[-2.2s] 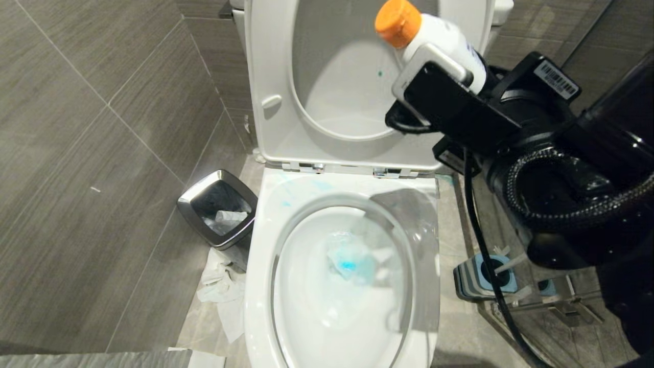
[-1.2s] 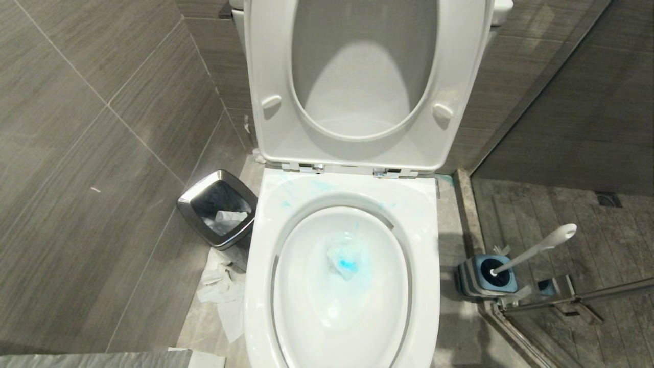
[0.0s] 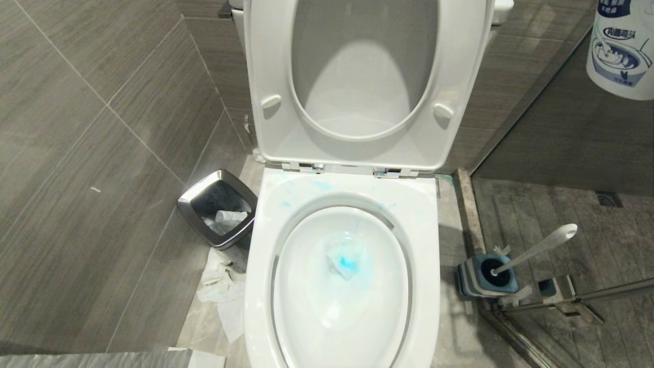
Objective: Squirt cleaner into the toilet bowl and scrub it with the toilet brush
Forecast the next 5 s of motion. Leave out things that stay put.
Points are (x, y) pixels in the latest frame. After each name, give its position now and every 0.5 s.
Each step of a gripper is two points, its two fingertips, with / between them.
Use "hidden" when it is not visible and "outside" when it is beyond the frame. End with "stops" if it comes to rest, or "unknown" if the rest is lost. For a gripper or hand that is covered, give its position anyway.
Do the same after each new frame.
white cleaner bottle with orange cap: (629, 22) (631, 61) (612, 99) (591, 118) (566, 129) (532, 142) (507, 154) (489, 163) (477, 168) hidden hidden
toilet brush with white handle and dark bristles: (527, 254) (527, 254) (527, 254) (527, 254) (532, 251) (543, 245) (560, 240) (585, 234) (589, 233) stops
robot's right gripper: outside outside (619, 70)/(650, 68) (572, 105)/(599, 102) (549, 120)/(574, 117) (516, 132)/(537, 128) (488, 143)/(506, 139) (473, 142)/(489, 138) (461, 134)/(477, 131) (449, 135)/(465, 131) (440, 129)/(456, 126)

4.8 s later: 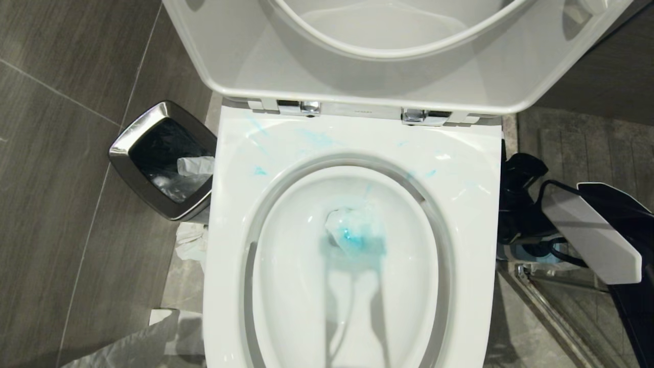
robot's right gripper: (446, 130)/(462, 126) (437, 129)/(453, 125) (434, 134)/(451, 130) (429, 139)/(458, 132) (433, 164)/(468, 154) (467, 160)/(516, 145) (543, 143)/(573, 133) (636, 88)/(637, 88) outside (650, 175)/(651, 174) (632, 249)/(633, 248)

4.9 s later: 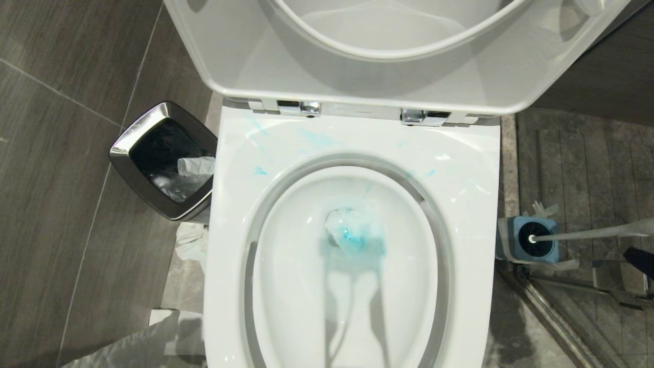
robot's right gripper: (634, 245)/(635, 244) (618, 247)/(618, 247) (593, 201)/(593, 200) (570, 191)/(570, 191) (568, 194)/(569, 194) (571, 192)/(572, 192) (579, 195)/(580, 195) (580, 199)/(580, 199) (584, 196)/(585, 196) stops

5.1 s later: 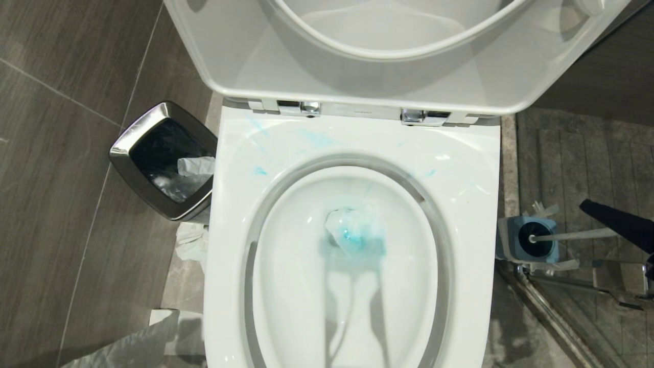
robot's right gripper: (586, 196)/(587, 196) (586, 195)/(587, 195) (579, 177)/(580, 177) (536, 162)/(537, 162) (538, 226)/(539, 226) (536, 275)/(536, 275) (542, 253)/(543, 253) (525, 258)/(555, 257) (531, 256)/(581, 263) (535, 259)/(595, 269) (547, 242)/(611, 254)

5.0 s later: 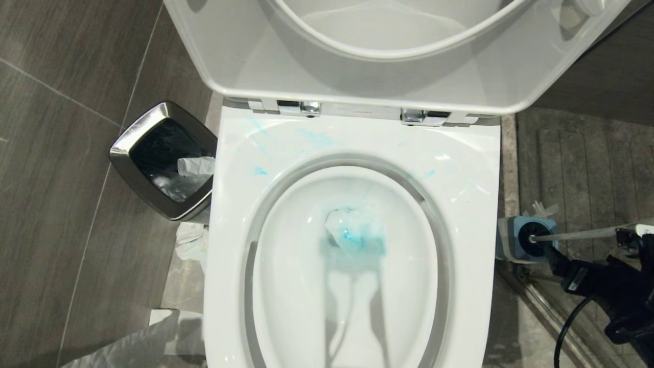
toilet brush with white handle and dark bristles: (591, 233) (591, 233) (591, 232) (591, 231) (591, 228) (591, 225) (592, 221) (594, 217) (600, 218) (614, 207) (629, 177)
robot's right gripper: (547, 242)/(611, 254) (549, 232)/(612, 238) (562, 228)/(627, 230) (556, 221)/(620, 222) (555, 208)/(619, 208) (562, 203)/(613, 203) (583, 202)/(592, 203) (585, 204)/(594, 205) (612, 200)/(622, 201) (649, 182)/outside outside

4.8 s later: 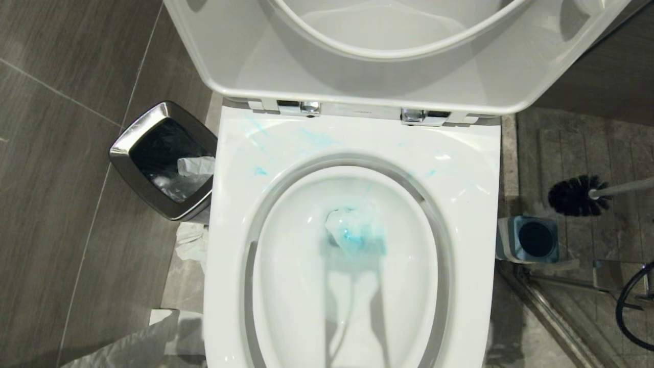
toilet brush with white handle and dark bristles: (625, 187) (635, 165) (649, 173) (653, 194) (653, 226) (653, 292) (653, 294) (653, 291) (653, 264) stops

